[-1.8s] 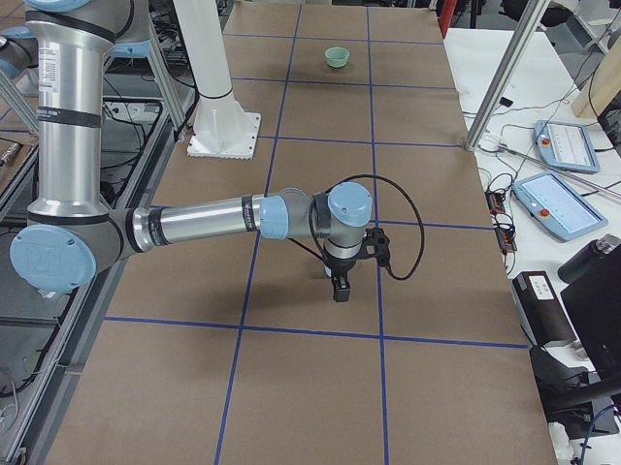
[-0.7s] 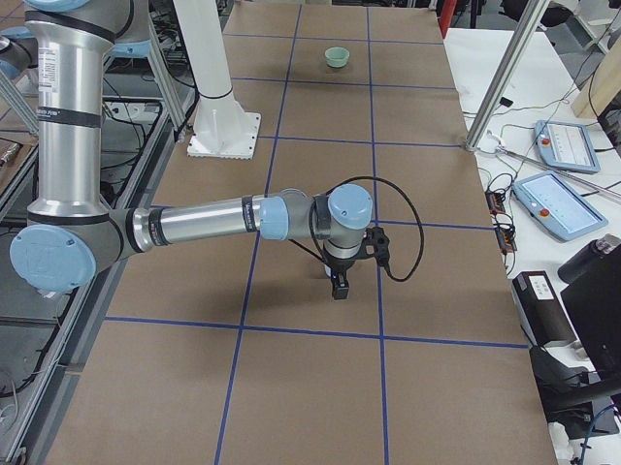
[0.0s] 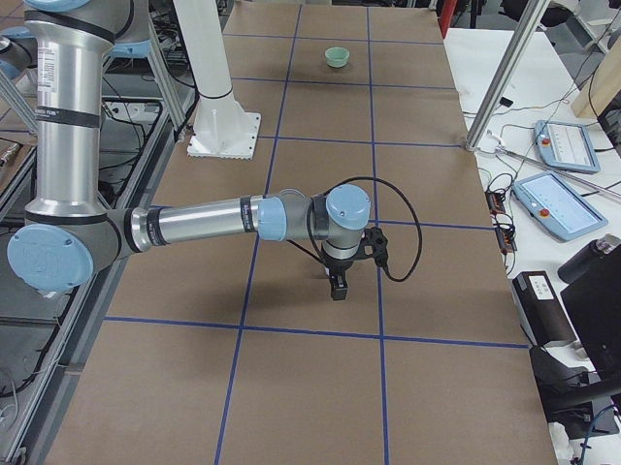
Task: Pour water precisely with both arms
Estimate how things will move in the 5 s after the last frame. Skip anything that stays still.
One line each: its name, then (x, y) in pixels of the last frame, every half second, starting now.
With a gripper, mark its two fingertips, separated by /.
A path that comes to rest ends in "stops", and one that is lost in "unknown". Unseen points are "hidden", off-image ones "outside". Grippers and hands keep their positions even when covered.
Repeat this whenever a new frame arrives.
pale green bowl: (337, 57) (337, 57) (337, 57) (337, 57) (337, 57) (337, 57) (340, 59) (346, 62) (344, 93) (341, 124) (341, 129)
robot's left gripper: outside (345, 1)/(344, 8) (343, 24)/(341, 31) (341, 35)/(339, 42) (342, 43)/(339, 50) (341, 48)/(339, 54) (341, 52)/(340, 55) (347, 55)/(347, 55) (340, 86)/(340, 86) (339, 117)/(339, 117) (339, 123)/(339, 123)

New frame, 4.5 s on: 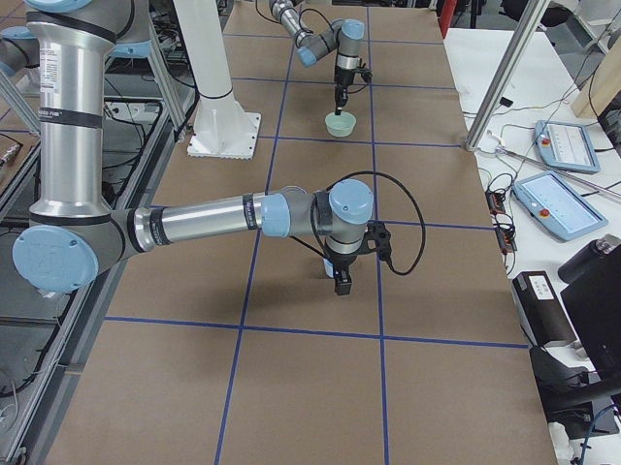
robot's left gripper: (339, 117)/(339, 117) (339, 123)/(339, 123) (340, 124)/(340, 124) (342, 123)/(343, 126) (344, 109)/(348, 116) stops
robot's right gripper: (333, 258)/(339, 289) (333, 258)/(339, 290) (333, 259)/(339, 290) (333, 256)/(339, 287) (332, 252)/(344, 281) (317, 257)/(333, 282) (315, 257)/(331, 281) (319, 252)/(335, 274) (328, 252)/(343, 274) stops

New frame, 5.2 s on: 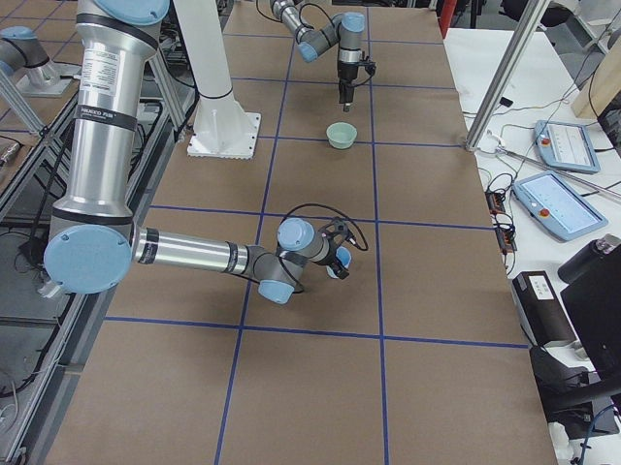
light blue cup: (337, 264) (337, 264) (339, 261) (343, 256) (345, 227) (345, 190) (345, 154) (342, 141) (338, 129) (340, 128) (344, 130)
robot's left gripper: (344, 105)/(348, 112) (344, 105)/(348, 112) (344, 105)/(348, 112) (344, 104)/(348, 111) (346, 100)/(350, 106) (349, 92)/(353, 99) (352, 77)/(355, 83) (354, 72)/(356, 79) stops
robot's right gripper: (331, 252)/(346, 271) (331, 253)/(345, 272) (331, 255)/(345, 273) (336, 252)/(347, 267) (348, 229)/(359, 245) (350, 190)/(360, 204) (340, 148)/(350, 158) (334, 133)/(344, 140) (333, 127)/(344, 132) (335, 130)/(349, 132) (338, 132)/(353, 130)

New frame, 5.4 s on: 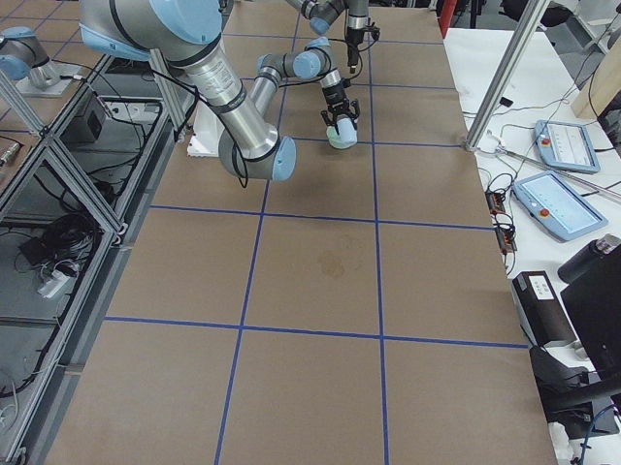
light blue cup: (346, 131) (348, 128) (350, 125) (351, 121) (353, 119) (355, 121) (357, 130) (356, 156) (355, 183) (354, 213) (353, 243)
robot's right gripper: (340, 136)/(355, 131) (342, 132)/(358, 125) (343, 131)/(358, 123) (345, 129)/(359, 120) (345, 126)/(358, 117) (346, 123)/(359, 114) (351, 136)/(367, 128) (351, 155)/(368, 156) (346, 183)/(362, 191) (342, 218)/(351, 232) (345, 243)/(349, 261)

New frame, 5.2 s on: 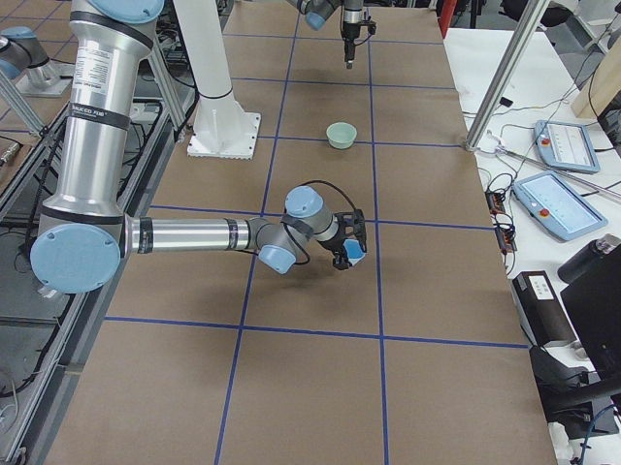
light blue cup: (352, 253) (352, 256) (351, 259) (350, 262) (347, 263) (344, 264) stops
robot's left gripper: (349, 64)/(351, 70) (349, 64)/(351, 70) (349, 64)/(351, 70) (349, 64)/(351, 70) (349, 64)/(351, 70) (349, 64)/(351, 70) (349, 64)/(351, 70) (348, 74)/(351, 81) (348, 100)/(350, 109) (341, 116)/(343, 126) (340, 124)/(340, 127)
robot's right gripper: (348, 246)/(350, 265) (357, 253)/(356, 273) (353, 252)/(354, 272) (349, 255)/(350, 273) (347, 256)/(348, 275) (343, 248)/(344, 273) (343, 246)/(346, 273) (351, 249)/(356, 279) (360, 249)/(371, 280) (359, 253)/(374, 283) (354, 257)/(368, 287)

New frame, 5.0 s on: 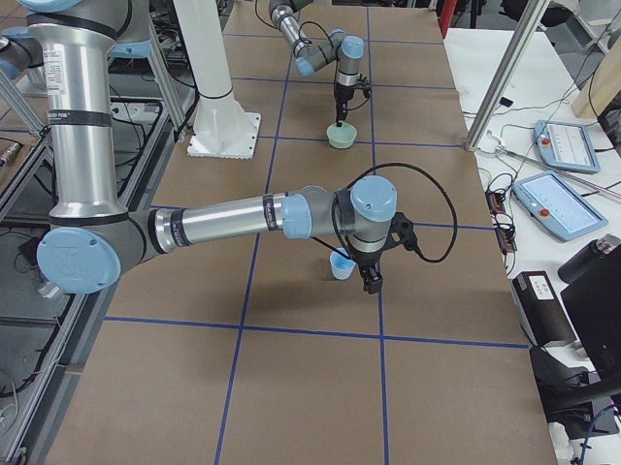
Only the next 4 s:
pale green bowl: (342, 135) (343, 115) (344, 95) (345, 78) (345, 67) (345, 56) stops
robot's left gripper: (340, 124)/(340, 127) (342, 124)/(342, 124) (349, 94)/(349, 94) (347, 58)/(347, 59) (349, 45)/(349, 45) (348, 45)/(348, 45) (346, 46)/(346, 46) (347, 41)/(346, 47) (356, 15)/(355, 22)
robot's right gripper: (354, 257)/(368, 287) (354, 256)/(368, 286) (352, 257)/(366, 288) (345, 261)/(357, 292) (340, 261)/(352, 292) stops

